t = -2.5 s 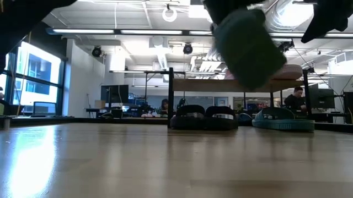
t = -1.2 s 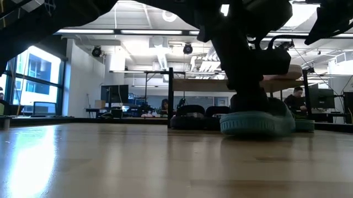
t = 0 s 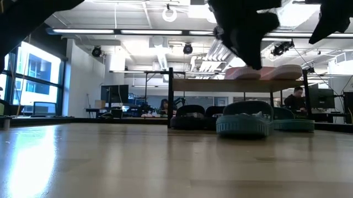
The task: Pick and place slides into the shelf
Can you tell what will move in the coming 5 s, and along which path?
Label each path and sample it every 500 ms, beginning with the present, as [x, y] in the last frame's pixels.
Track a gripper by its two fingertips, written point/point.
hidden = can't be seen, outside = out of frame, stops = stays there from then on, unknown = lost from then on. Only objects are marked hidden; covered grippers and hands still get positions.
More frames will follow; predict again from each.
green slide sandal: [245, 119] [245, 119] [245, 119] [245, 119] [245, 119] [248, 120] [258, 119] [262, 119] [262, 119] [261, 119] [257, 119]
robot's left gripper: [253, 62]/[260, 67] outside outside outside outside outside stops
robot's right gripper: [311, 43]/[311, 43] [292, 14]/[292, 14] [260, 44]/[260, 44] [245, 72]/[245, 72] [241, 104]/[241, 104] [242, 128]/[242, 128] [266, 134]/[266, 134] [275, 134]/[275, 134] [278, 131]/[278, 131] [276, 131]/[276, 131] [265, 127]/[265, 127]

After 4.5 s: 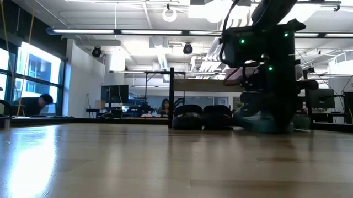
robot's right gripper: [276, 131]/[276, 131] [265, 127]/[265, 127] [270, 126]/[270, 126] [273, 126]/[273, 126] [272, 125]/[272, 125] [283, 111]/[283, 111] [305, 76]/[305, 76] [318, 117]/[318, 117] [308, 122]/[308, 122] [304, 128]/[304, 128] [311, 130]/[311, 130]

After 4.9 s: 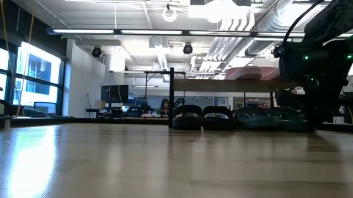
robot's right gripper: [309, 130]/[309, 130] [309, 123]/[309, 123] [308, 127]/[308, 127] [305, 125]/[305, 125] [261, 24]/[261, 24] outside outside outside outside outside outside

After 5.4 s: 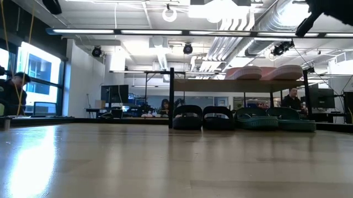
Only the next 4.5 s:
robot's left gripper: outside outside [92, 35]/[92, 35] [92, 45]/[92, 45] stops
robot's right gripper: outside [286, 1]/[286, 1] [277, 42]/[277, 42] [274, 52]/[274, 52] stops

